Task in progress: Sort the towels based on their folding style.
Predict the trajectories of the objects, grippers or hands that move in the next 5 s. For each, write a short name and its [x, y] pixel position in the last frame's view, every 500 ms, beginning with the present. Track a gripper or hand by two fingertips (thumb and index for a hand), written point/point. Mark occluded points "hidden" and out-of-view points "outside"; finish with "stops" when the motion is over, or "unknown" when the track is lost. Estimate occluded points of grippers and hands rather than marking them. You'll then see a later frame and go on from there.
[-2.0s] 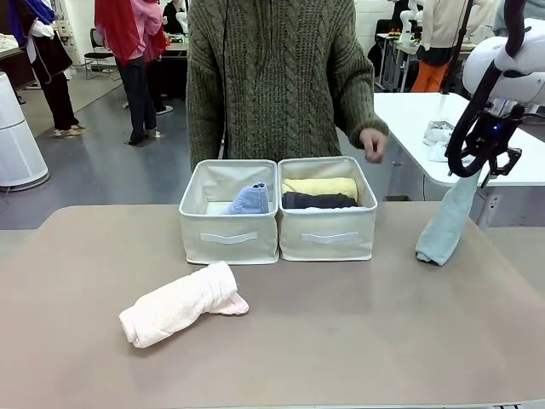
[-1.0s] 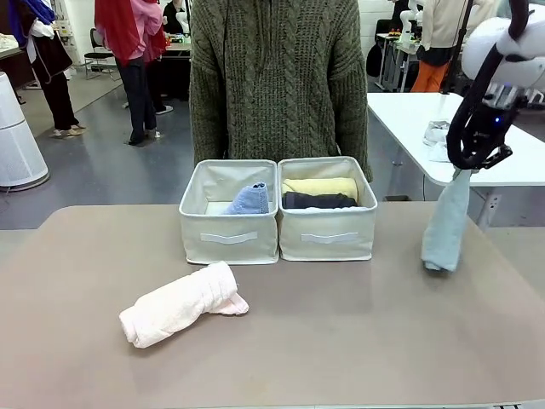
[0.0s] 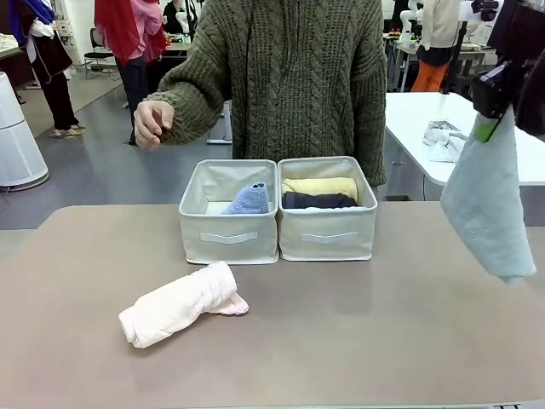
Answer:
light teal triangle-folded towel: [489, 201] [458, 186] [393, 158] [394, 159] [342, 162] [479, 155] [511, 175] [508, 176] [504, 177] [485, 175] [463, 170]
pale pink rolled towel: [182, 304] [182, 304] [182, 304] [182, 305] [205, 254] [244, 177] [287, 133] [305, 145] [324, 157] [327, 183] [327, 200]
hand on the left: [168, 127]/[160, 135] [190, 209]/[189, 229] [202, 294]/[199, 313] [203, 297]/[198, 314] [227, 244]/[221, 264] [267, 167]/[256, 188] [305, 118]/[298, 139] [332, 136]/[333, 155] [359, 154]/[367, 171] [359, 168]/[368, 189] [358, 182]/[366, 201]
hand on the right: [372, 197]/[376, 201] [370, 191]/[373, 197] outside outside outside [370, 189]/[374, 194] [393, 172]/[399, 176] [384, 161]/[384, 171] [375, 149]/[369, 167] [361, 162]/[376, 177] [355, 172]/[375, 183]
robot's right gripper: [490, 137]/[482, 138] [455, 125]/[446, 127] [384, 103]/[379, 105] [384, 104]/[379, 106] [333, 112]/[329, 115] [459, 86]/[453, 89] [512, 110]/[505, 114] [502, 110]/[496, 113] [497, 111]/[491, 114] [478, 108]/[472, 112] [436, 101]/[430, 105]

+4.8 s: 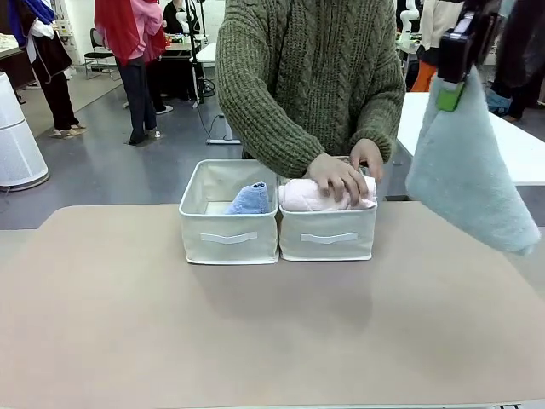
light teal triangle-folded towel: [466, 172] [458, 168] [454, 165] [454, 165] [454, 165] [454, 165] [454, 165] [452, 165] [410, 143] [320, 117] [277, 124]
pale pink rolled towel: [327, 195] [327, 206] [327, 215] [327, 220] stops
hand on the left: [359, 176]/[367, 198] [357, 191]/[365, 207] [356, 201]/[363, 214] [350, 207]/[354, 222] [340, 205]/[339, 220] [335, 204]/[334, 220] [333, 204]/[332, 221] [306, 148]/[307, 162] [260, 128]/[260, 139] [220, 163]/[215, 171] outside
robot's right gripper: [454, 104]/[448, 108] [433, 100]/[428, 104] [436, 99]/[431, 103] [436, 99]/[431, 103] [436, 99]/[431, 103] [436, 99]/[431, 103] [436, 99]/[431, 103] [436, 99]/[431, 103] [414, 86]/[409, 90] [292, 68]/[290, 72] [264, 78]/[261, 82]

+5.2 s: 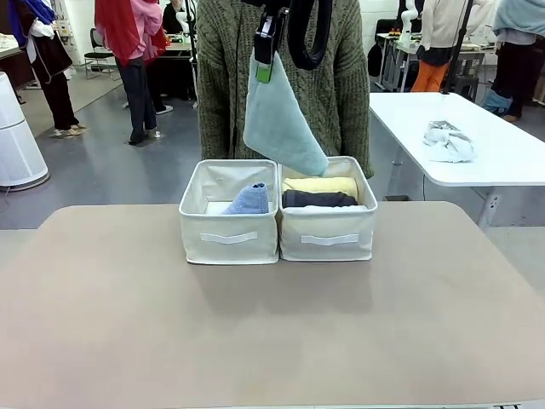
light teal triangle-folded towel: [278, 123] [254, 124] [239, 132] [233, 137] [232, 141] [234, 155] [232, 173] [229, 181] [226, 186] [224, 189] [224, 192]
robot's right gripper: [265, 77]/[263, 80] [240, 81]/[239, 86] [225, 96]/[225, 101] [221, 103]/[220, 107] [221, 106]/[220, 111] [223, 125]/[223, 129] [225, 145]/[225, 148] [221, 157]/[221, 160] [218, 164]/[218, 167] [214, 172]/[214, 175] [215, 178]/[214, 181]

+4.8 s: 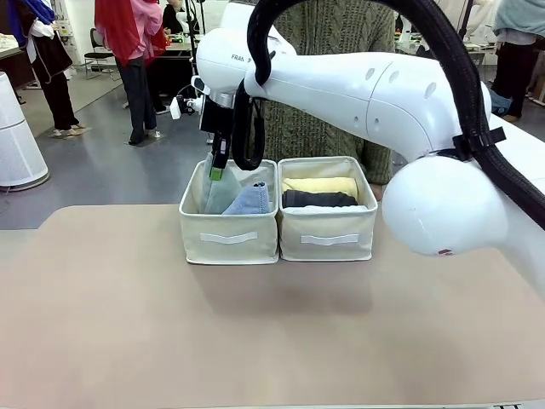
robot's right gripper: [215, 176]/[215, 180] [214, 181]/[214, 185] [212, 183]/[212, 191] [213, 176]/[212, 193] [213, 174]/[213, 192] [216, 163]/[215, 182] [223, 146]/[221, 165] [252, 118]/[245, 137] [306, 82]/[290, 100] [383, 136]/[362, 158] [408, 156]/[388, 180]

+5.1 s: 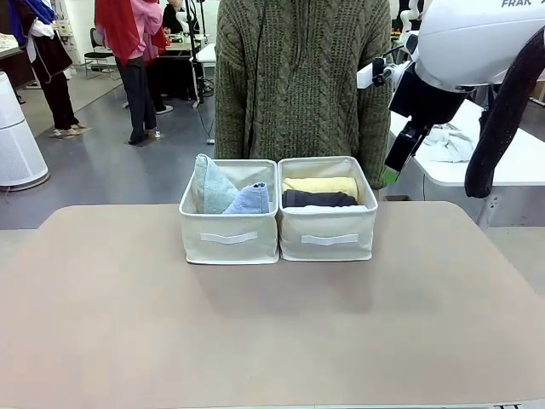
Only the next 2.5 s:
robot's right gripper: [408, 155]/[388, 179] [408, 154]/[389, 177] [497, 88]/[512, 107] [543, 119]/outside outside outside

